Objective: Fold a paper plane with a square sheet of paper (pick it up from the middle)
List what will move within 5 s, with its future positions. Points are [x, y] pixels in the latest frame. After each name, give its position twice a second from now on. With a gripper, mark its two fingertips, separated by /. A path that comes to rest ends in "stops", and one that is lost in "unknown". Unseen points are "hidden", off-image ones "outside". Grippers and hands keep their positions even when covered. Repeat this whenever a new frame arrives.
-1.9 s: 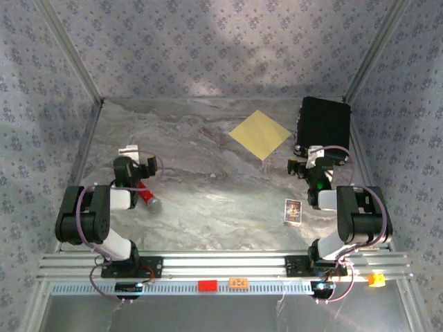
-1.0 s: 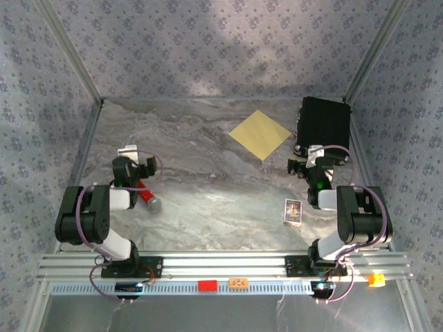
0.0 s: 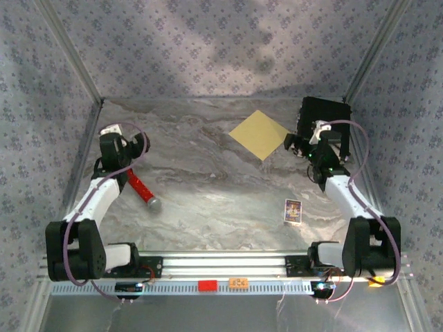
yellow square paper sheet: [260, 135] [260, 135] [260, 135] [259, 136] [244, 152] [239, 157] [228, 166] [221, 173] [219, 178] [217, 183] [216, 186]
robot's left gripper: [120, 146]/[141, 137] [163, 159]/[182, 151] [199, 159]/[218, 156] [195, 161]/[215, 158] [190, 162]/[211, 158] [184, 161]/[205, 158] [184, 161]/[205, 157] [184, 163]/[204, 159] [184, 167]/[204, 164] [195, 169]/[216, 167] [210, 180]/[232, 181]
robot's right gripper: [290, 136]/[312, 141] [260, 137]/[277, 144] [248, 134]/[265, 141] [245, 141]/[261, 147] [235, 163]/[251, 163] [231, 167]/[247, 168] [228, 169]/[243, 169] [217, 190]/[231, 185] [216, 198]/[230, 192] [241, 180]/[261, 181] [252, 177]/[273, 183]

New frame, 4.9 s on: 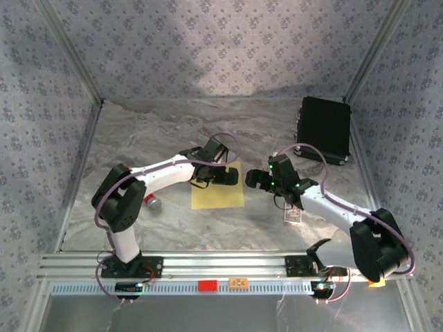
yellow square paper sheet: [217, 185] [216, 186] [213, 190] stops
robot's left gripper: [210, 178]/[232, 179] [209, 186]/[231, 187] [204, 193]/[225, 195] [203, 186]/[225, 185] [201, 194]/[223, 193] [201, 194]/[222, 199] [201, 191]/[223, 193] [202, 191]/[224, 191] [202, 194]/[224, 194] [201, 194]/[224, 193] [197, 189]/[221, 187]

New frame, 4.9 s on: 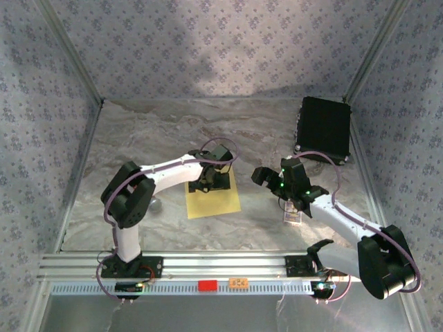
yellow square paper sheet: [211, 192] [211, 192] [211, 192] [211, 192] [211, 192] [211, 192] [211, 192] [212, 192] [216, 189] [223, 183] [234, 181]
robot's left gripper: [198, 188]/[222, 186] [197, 191]/[221, 189] [198, 191]/[221, 188] [199, 192]/[222, 189] [198, 192]/[221, 190] [199, 192]/[221, 190] [199, 192]/[220, 190] [200, 191]/[219, 190] [206, 191]/[218, 190] [215, 185]/[224, 184] [227, 180]/[233, 176]

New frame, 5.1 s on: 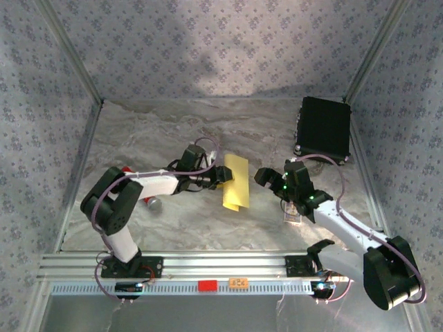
yellow square paper sheet: [236, 183] [235, 186] [234, 189] [232, 190] [228, 191] stops
robot's left gripper: [228, 181]/[234, 178] [227, 186]/[232, 182] [224, 191]/[232, 186] [217, 190]/[228, 186] [214, 191]/[224, 188] [212, 192]/[222, 189] stops

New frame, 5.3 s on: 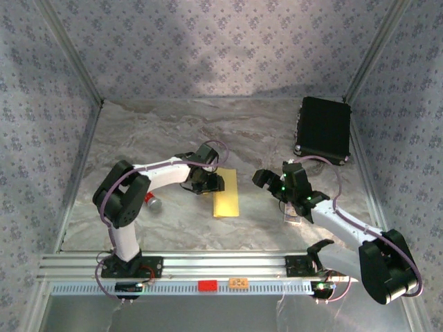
robot's right gripper: [256, 177]/[273, 187] [256, 177]/[273, 188] [256, 177]/[273, 188] [256, 178]/[273, 188] [256, 178]/[273, 189] [256, 179]/[273, 190] [250, 180]/[267, 189] [246, 181]/[262, 190] [240, 183]/[253, 190] [242, 185]/[247, 188] [239, 188]/[239, 188]

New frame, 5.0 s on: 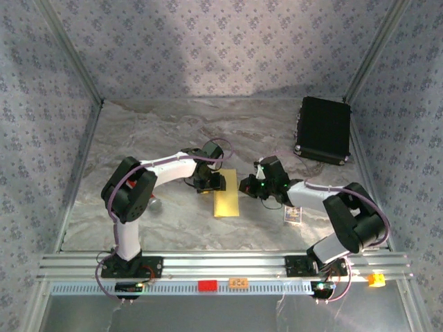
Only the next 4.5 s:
robot's left gripper: [209, 192]/[221, 191] [209, 192]/[221, 191] [209, 193]/[221, 192] [210, 192]/[222, 190] [212, 178]/[221, 176] [225, 184]/[225, 184] [223, 192]/[223, 192] [218, 197]/[218, 197] [221, 194]/[221, 194] [217, 202]/[217, 202]
robot's right gripper: [239, 188]/[239, 188] [231, 189]/[231, 189] stops

